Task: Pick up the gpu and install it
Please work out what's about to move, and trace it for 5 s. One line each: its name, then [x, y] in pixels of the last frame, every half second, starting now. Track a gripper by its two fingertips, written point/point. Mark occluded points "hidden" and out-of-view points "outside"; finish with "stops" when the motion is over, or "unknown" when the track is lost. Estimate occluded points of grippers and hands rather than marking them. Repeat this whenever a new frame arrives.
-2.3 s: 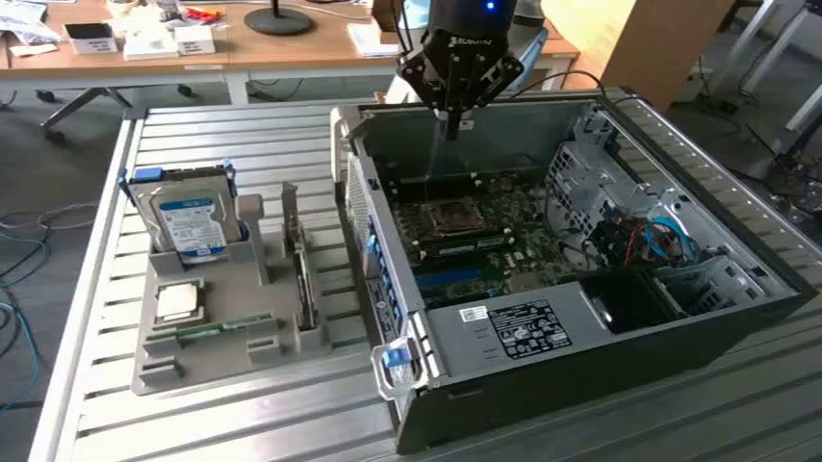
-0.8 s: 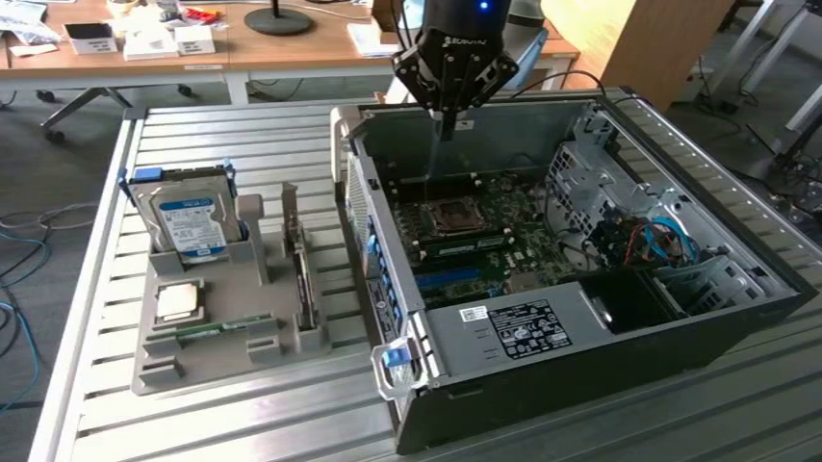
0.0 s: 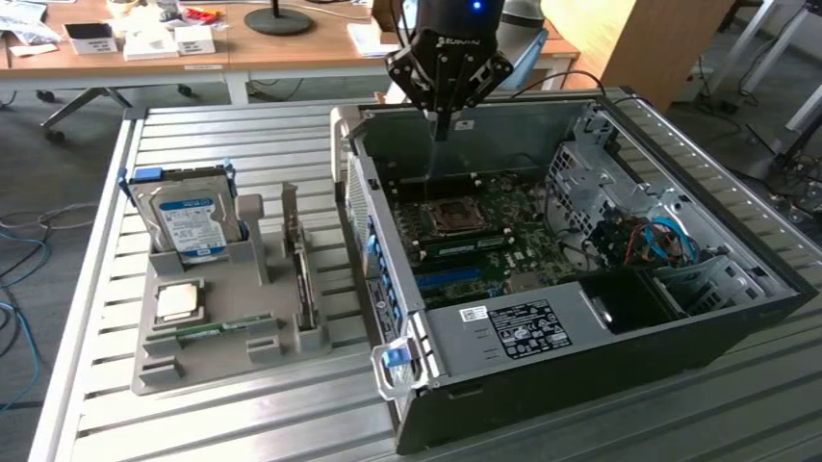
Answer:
gripper: [437, 136]/[436, 136] [434, 136]/[434, 136] [431, 136]/[431, 136] [427, 137]/[427, 137] [422, 137]/[422, 137] [421, 137]/[420, 137] [420, 137]/[419, 137] [417, 137]/[417, 137] [414, 138]/[413, 138] [410, 138]/[410, 138] [406, 139]/[405, 139]

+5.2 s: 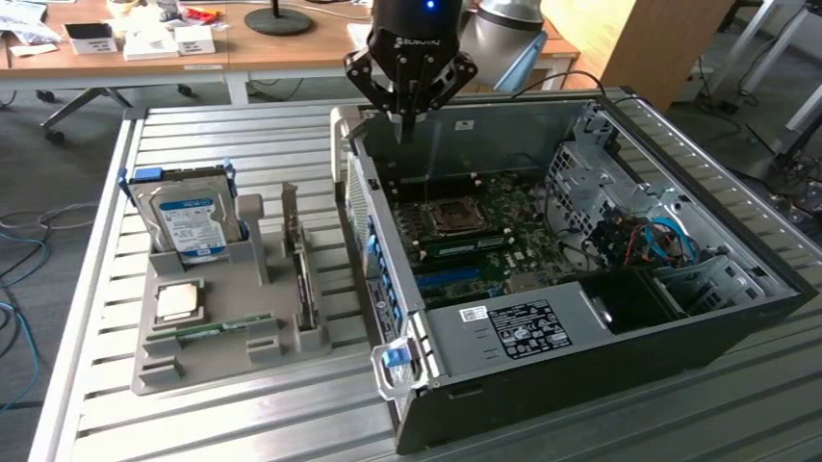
gripper: [403, 139]/[402, 139] [396, 139]/[395, 139] [388, 140]/[388, 140] [383, 140]/[382, 140] [378, 141]/[378, 141] [374, 141]/[373, 141] [370, 142]/[370, 142] [366, 142]/[366, 142] [361, 142]/[360, 142] [354, 143]/[354, 143] [347, 144]/[346, 144]

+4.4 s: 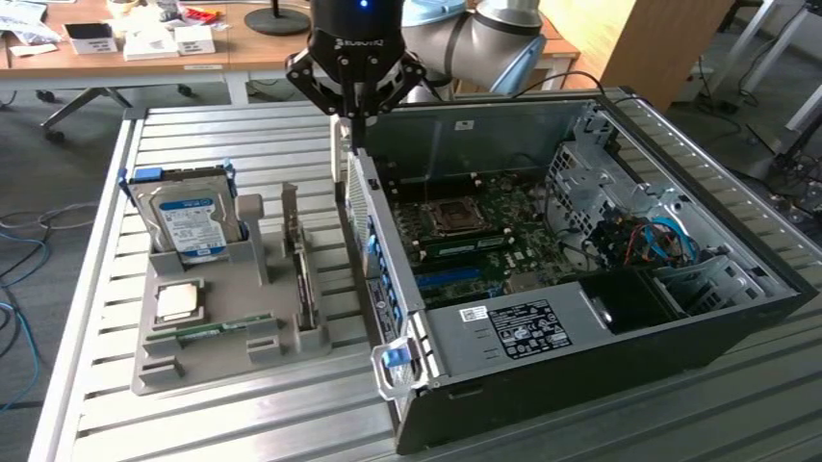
gripper: [356, 143]/[355, 143] [348, 144]/[348, 144] [339, 144]/[338, 144] [328, 145]/[327, 145] [316, 146]/[316, 147] [307, 147]/[307, 147] [298, 148]/[298, 148] [291, 149]/[291, 149] [290, 149]/[290, 149] [290, 151]/[290, 151] [290, 157]/[289, 157]

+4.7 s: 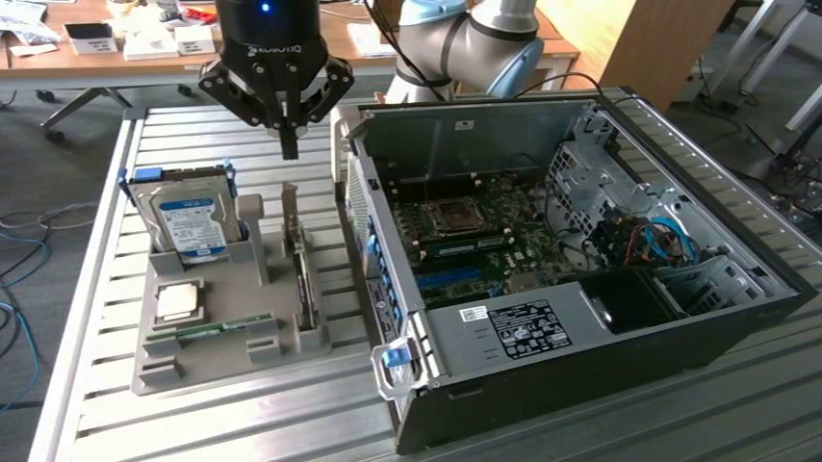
gripper: [290, 153]/[290, 154] [289, 160]/[289, 160] [290, 167]/[289, 167] [290, 173]/[289, 173] [289, 177]/[288, 177] stops

